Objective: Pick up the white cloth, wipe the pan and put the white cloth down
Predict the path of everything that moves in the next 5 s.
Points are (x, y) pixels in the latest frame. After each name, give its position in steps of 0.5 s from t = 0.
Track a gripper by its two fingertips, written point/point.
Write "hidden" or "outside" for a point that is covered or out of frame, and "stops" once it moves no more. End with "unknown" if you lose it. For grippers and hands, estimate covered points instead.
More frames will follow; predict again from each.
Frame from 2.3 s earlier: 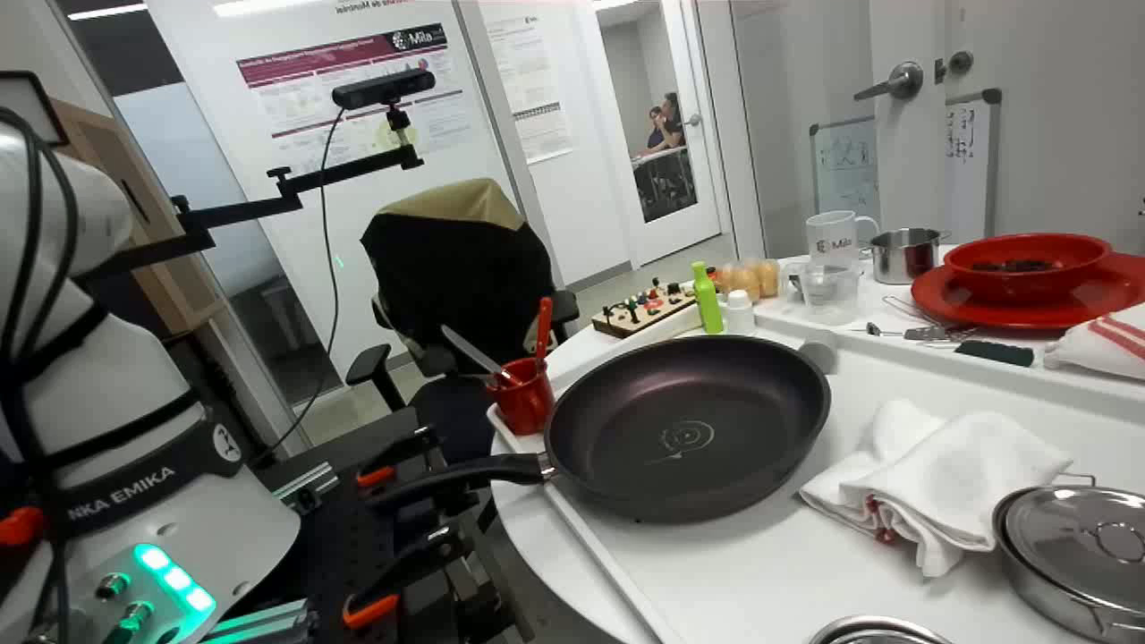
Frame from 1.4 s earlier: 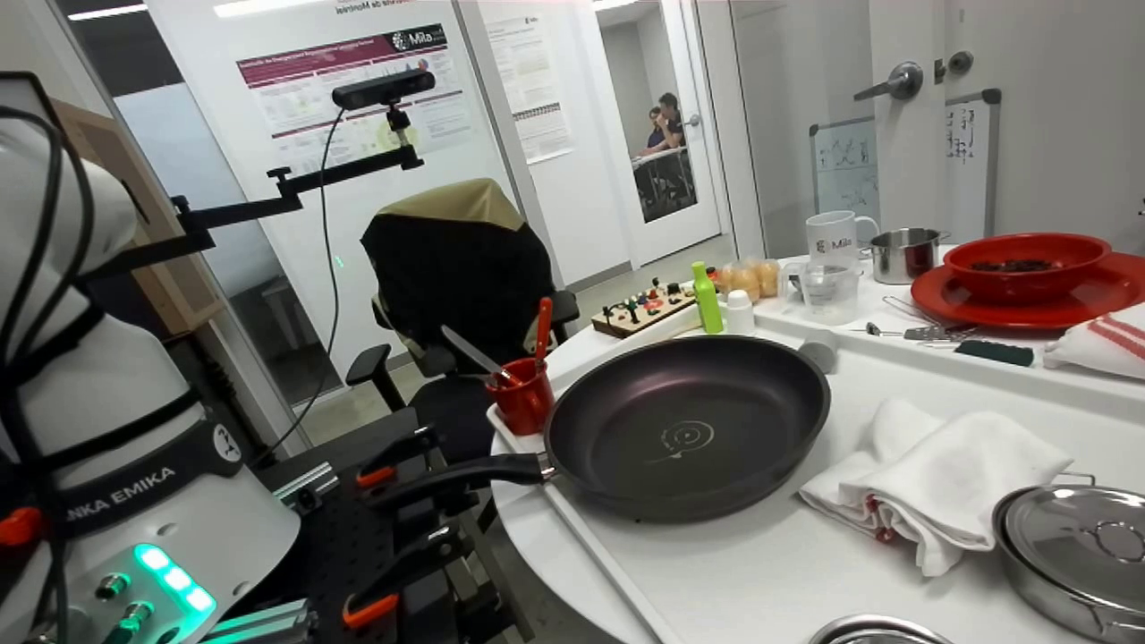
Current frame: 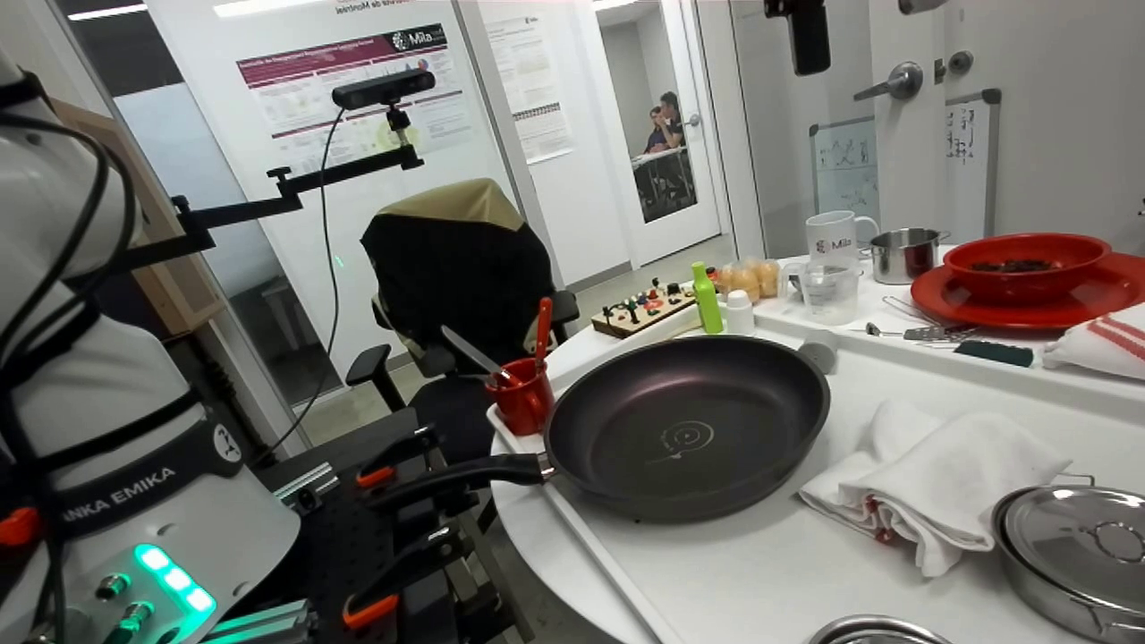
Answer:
gripper: (935, 10)/(824, 75) (964, 63)/(842, 114) (1026, 177)/(895, 200) (987, 328)/(871, 316) (985, 401)/(859, 380) (1010, 389)/(876, 374) (1023, 401)/(891, 384) (1024, 416)/(900, 397) (1002, 457)/(885, 431) (990, 486)/(876, 455) (971, 490)/(893, 468)

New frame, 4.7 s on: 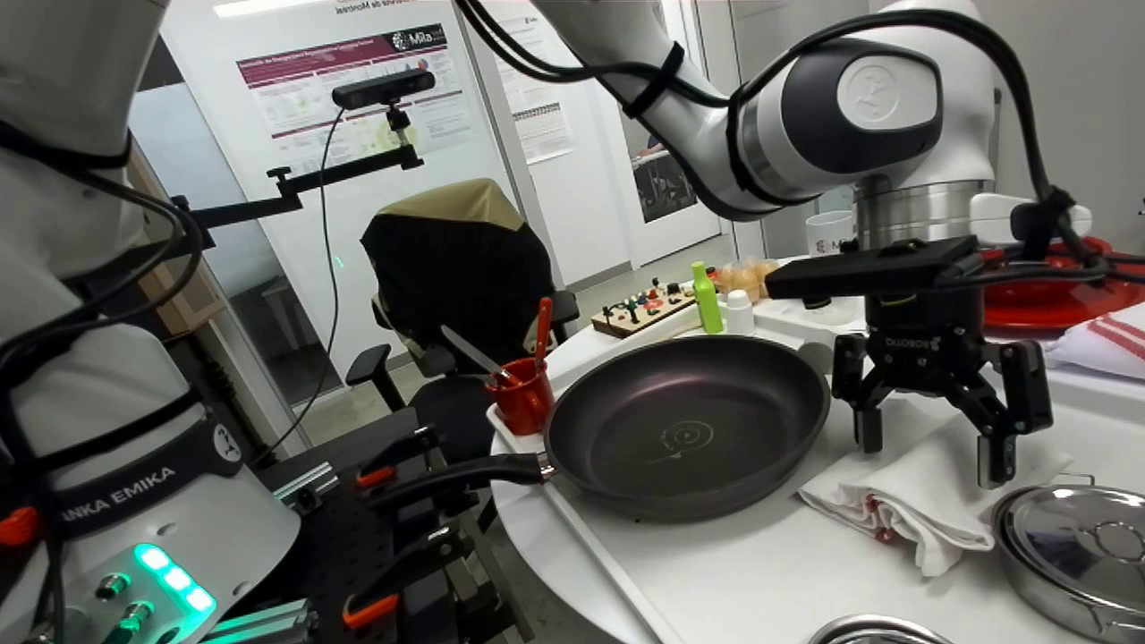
white cloth: (928, 481) (927, 486) (926, 477) (910, 427) (861, 323) (773, 329) (726, 366) (723, 381) (730, 387) (737, 394) (751, 403)
gripper: (990, 487)/(876, 455) (960, 490)/(904, 473) (943, 484)/(925, 478) (939, 412)/(921, 408) (885, 292)/(868, 292) (781, 315)/(766, 313) (722, 363)/(711, 360) (722, 368)/(711, 366) (721, 376)/(710, 373) (732, 390)/(722, 386) (754, 401)/(745, 397)

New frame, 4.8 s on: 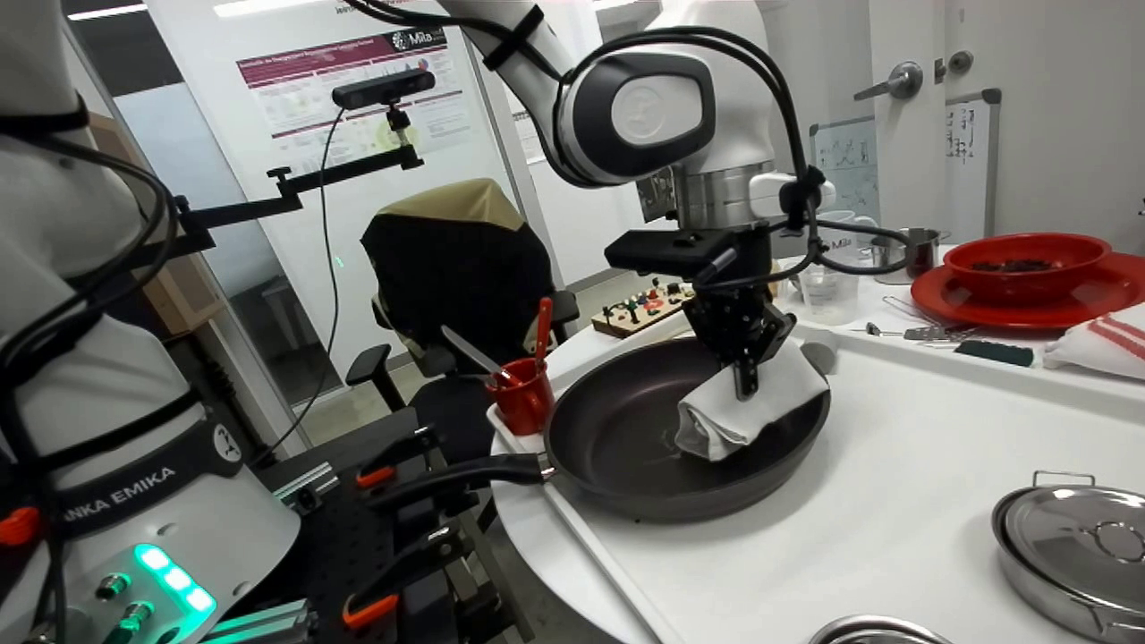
white cloth: (750, 401) (754, 407) (742, 401) (724, 391) (700, 392) (675, 398) (651, 413) (645, 432) (677, 447) (716, 445) (743, 439)
gripper: (746, 396)/(736, 392) (760, 406)/(750, 402) (747, 399)/(738, 395) (728, 388)/(719, 385) (707, 391)/(698, 389) (685, 399)/(676, 398) (659, 409)/(649, 408) (650, 425)/(640, 424) (683, 450)/(671, 448) (719, 450)/(706, 448) (754, 437)/(742, 435)

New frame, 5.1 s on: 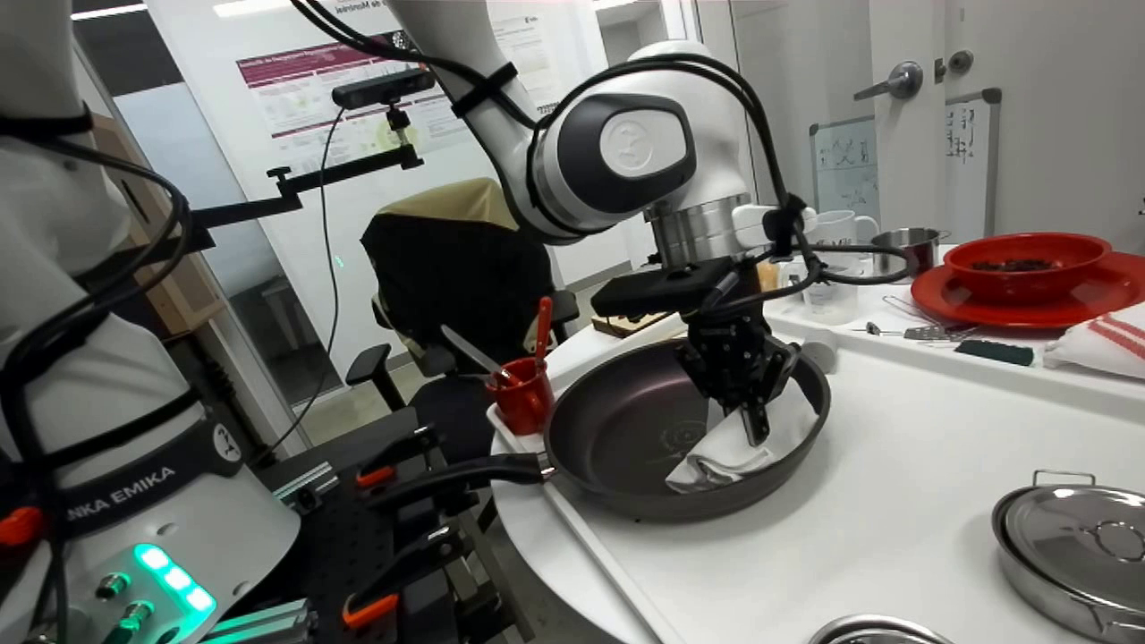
white cloth: (746, 440) (738, 438) (723, 429) (694, 424) (666, 419) (661, 422) (692, 428) (737, 429) (743, 421) (741, 407) (728, 390)
gripper: (758, 441)/(746, 439) (749, 443)/(738, 441) (731, 428)/(721, 427) (702, 417)/(692, 417) (675, 417)/(665, 417) (668, 419)/(658, 420) (704, 427)/(693, 426) (751, 434)/(741, 430) (766, 428)/(756, 424) (751, 409)/(742, 405) (738, 396)/(729, 394)

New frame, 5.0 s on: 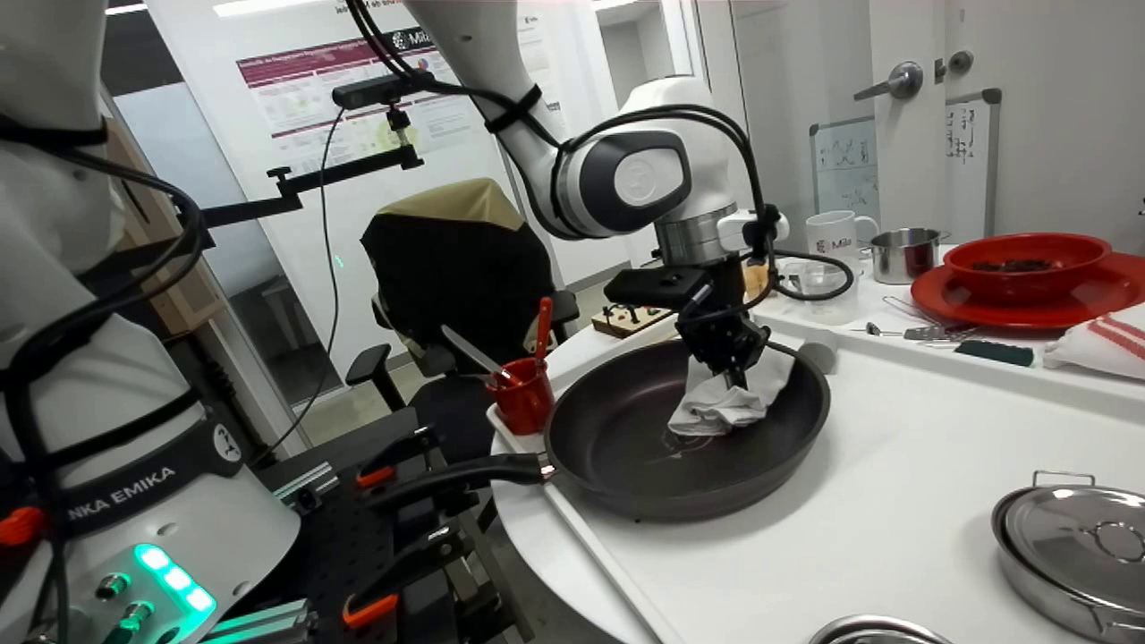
white cloth: (728, 390) (712, 383) (682, 390) (658, 409) (667, 437) (694, 438) (721, 440) (732, 447) (721, 451) (691, 451) (657, 449)
gripper: (738, 396)/(729, 394) (719, 390)/(711, 388) (689, 392)/(680, 391) (665, 409)/(656, 408) (678, 440)/(667, 439) (714, 452)/(703, 451) (733, 438)/(722, 437) (748, 457)/(736, 456) (736, 458)/(725, 457) (699, 452)/(688, 451) (668, 452)/(657, 451)

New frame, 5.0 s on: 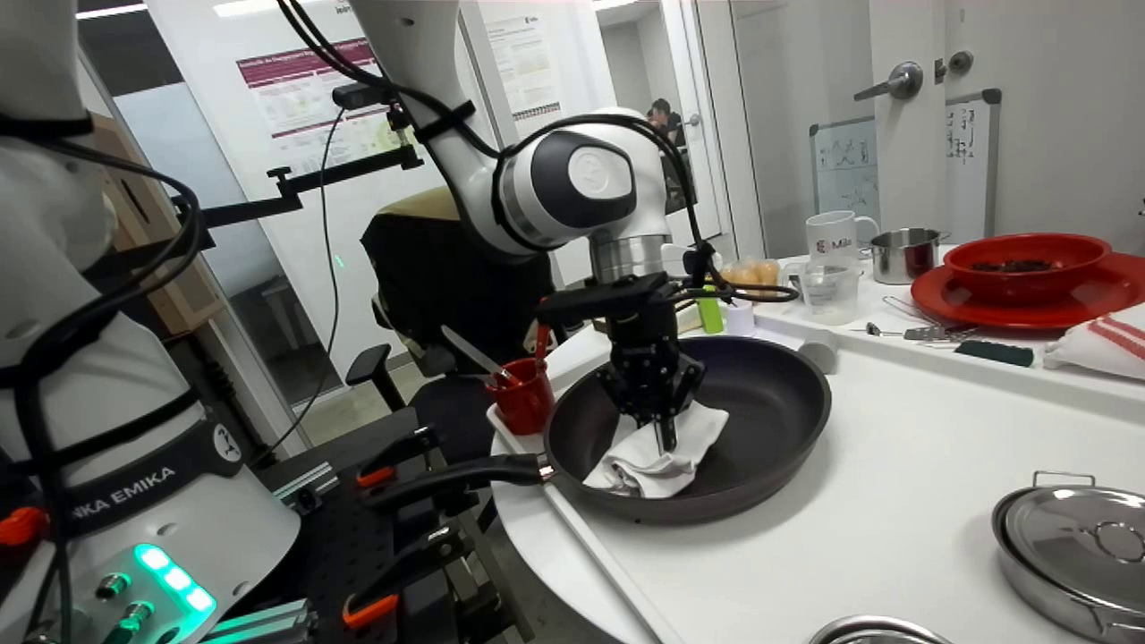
white cloth: (657, 449) (636, 436) (649, 413) (679, 387) (718, 381) (744, 393) (759, 418) (748, 436) (713, 441) (679, 438) (650, 435)
black frying pan: (676, 433) (676, 433) (676, 433) (677, 433) (692, 429) stops
gripper: (668, 452)/(657, 451) (645, 435)/(635, 434) (643, 419)/(634, 419) (688, 386)/(679, 386) (730, 384)/(721, 385) (753, 389)/(743, 390) (775, 410)/(764, 412) (762, 441)/(750, 443) (724, 445)/(712, 447) (691, 440)/(680, 442) (666, 438)/(655, 440)

